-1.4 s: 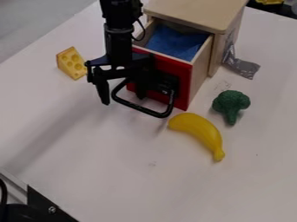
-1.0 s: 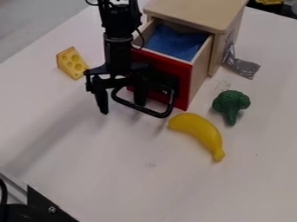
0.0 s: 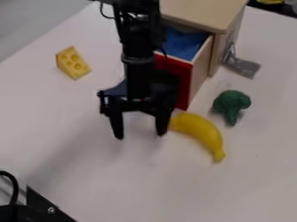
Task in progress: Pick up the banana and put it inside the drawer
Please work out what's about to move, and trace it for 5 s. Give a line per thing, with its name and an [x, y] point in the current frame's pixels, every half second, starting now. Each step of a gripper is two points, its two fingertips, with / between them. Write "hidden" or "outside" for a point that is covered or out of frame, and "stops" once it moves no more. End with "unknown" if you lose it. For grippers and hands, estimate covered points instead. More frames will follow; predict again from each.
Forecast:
yellow toy banana: [200, 132] [200, 132] [200, 132] [200, 132] [200, 132] [198, 130] [196, 129] [195, 142] [199, 160] [208, 125] [206, 77]
black robot gripper: [120, 139]/[161, 135] [138, 155]/[179, 151] [155, 164]/[195, 158] [168, 156]/[208, 147] [182, 145]/[220, 133] [188, 144]/[219, 133] [191, 143]/[216, 134] [187, 155]/[212, 152] [187, 172]/[213, 176] [194, 140]/[225, 143] [192, 91]/[224, 91]

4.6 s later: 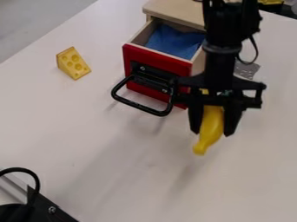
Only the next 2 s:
yellow toy banana: [210, 118] [204, 67] [196, 38] [187, 36] [182, 35]
black robot gripper: [196, 133]/[227, 136] [191, 81]/[223, 79] [184, 54]/[215, 49] [176, 50]/[204, 45] [172, 47]/[198, 42]

